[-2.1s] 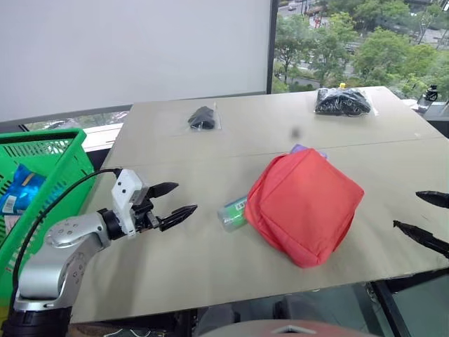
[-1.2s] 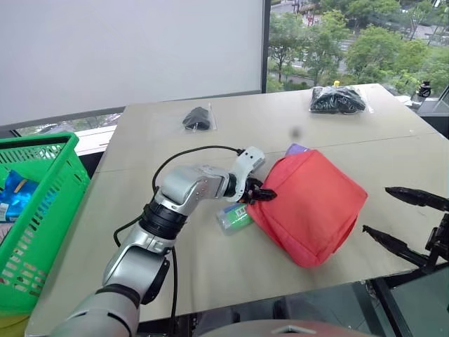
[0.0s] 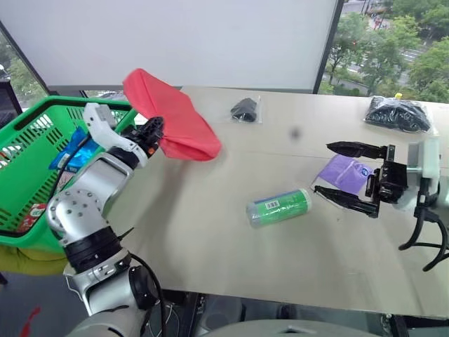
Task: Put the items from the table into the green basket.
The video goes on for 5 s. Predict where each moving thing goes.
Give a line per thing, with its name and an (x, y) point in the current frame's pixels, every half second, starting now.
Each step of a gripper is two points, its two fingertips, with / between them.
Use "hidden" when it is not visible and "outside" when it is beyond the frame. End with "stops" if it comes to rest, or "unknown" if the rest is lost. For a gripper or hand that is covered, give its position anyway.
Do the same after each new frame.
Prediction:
red fabric bag: (172, 118) (173, 138) (158, 158) (150, 162) (173, 152) (200, 143) (186, 147) (136, 166) (125, 173) (128, 172) (131, 171)
green-labelled plastic roll: (279, 208) (267, 207) (254, 207) (216, 195) (68, 129) (39, 140) hidden hidden hidden hidden hidden
purple tissue pack: (342, 179) (327, 175) (309, 171) (300, 169) (321, 174) (346, 183) (335, 180) (292, 167) (284, 166) (288, 166) (293, 166)
left gripper: (160, 121)/(163, 119) (151, 156)/(166, 154) (194, 191)/(210, 196) (211, 192)/(223, 205) (71, 129)/(85, 125) (103, 135)/(120, 135) (237, 145)/(256, 148) (289, 152)/(301, 161) (280, 152)/(288, 156) (280, 156)/(287, 160) (279, 160)/(287, 164)
right gripper: (326, 145)/(314, 187) (332, 156)/(319, 198) (346, 175)/(331, 216) (346, 185)/(333, 226) (303, 153)/(296, 197) (304, 150)/(296, 192) (339, 162)/(321, 195) (377, 177)/(348, 200) (377, 176)/(347, 199) (369, 172)/(340, 196) (360, 167)/(333, 192)

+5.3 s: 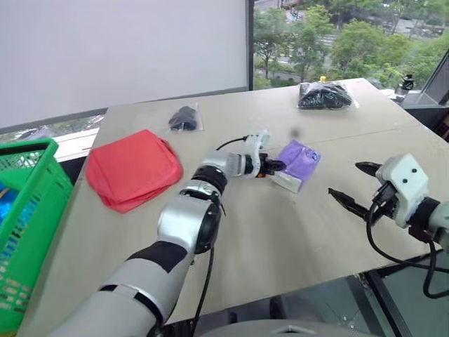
red fabric bag: (133, 170) (169, 154) (176, 150) (152, 159) (133, 169) (119, 175) (159, 156) (204, 143) (225, 139) (213, 143) (145, 161)
purple tissue pack: (295, 166) (315, 172) (324, 172) (311, 169) (301, 168) (291, 143) (141, 87) (33, 93) (43, 157) (95, 160) hidden
left gripper: (279, 163)/(286, 166) (225, 147)/(238, 146) (266, 149)/(279, 152) (286, 158)/(296, 162) (286, 161)/(294, 165) (278, 142)/(283, 144) (132, 95)/(138, 94) (19, 101)/(26, 100) (26, 115)/(46, 116) (145, 92)/(173, 101) (220, 142)/(238, 151)
right gripper: (355, 164)/(328, 190) (314, 144)/(294, 172) (320, 154)/(300, 181) (338, 167)/(315, 193) (353, 174)/(326, 199) (347, 165)/(319, 189) (290, 139)/(273, 176) (255, 128)/(246, 170) (257, 127)/(247, 167) (315, 140)/(295, 168) (362, 158)/(335, 178)

